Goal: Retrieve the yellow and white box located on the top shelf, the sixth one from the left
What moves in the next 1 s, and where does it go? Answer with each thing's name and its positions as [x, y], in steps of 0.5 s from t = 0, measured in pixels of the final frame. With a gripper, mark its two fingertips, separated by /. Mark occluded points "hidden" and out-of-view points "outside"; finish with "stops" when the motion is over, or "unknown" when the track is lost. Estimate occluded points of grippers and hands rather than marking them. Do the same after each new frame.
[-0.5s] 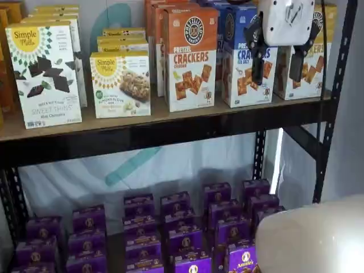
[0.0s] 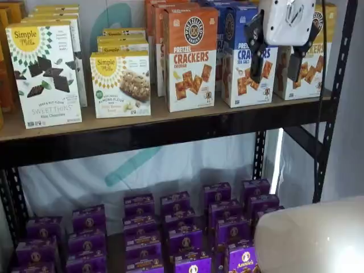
white gripper with black fingers: [256, 82]/[293, 81] [273, 76]/[308, 72] [287, 68]/[320, 65]

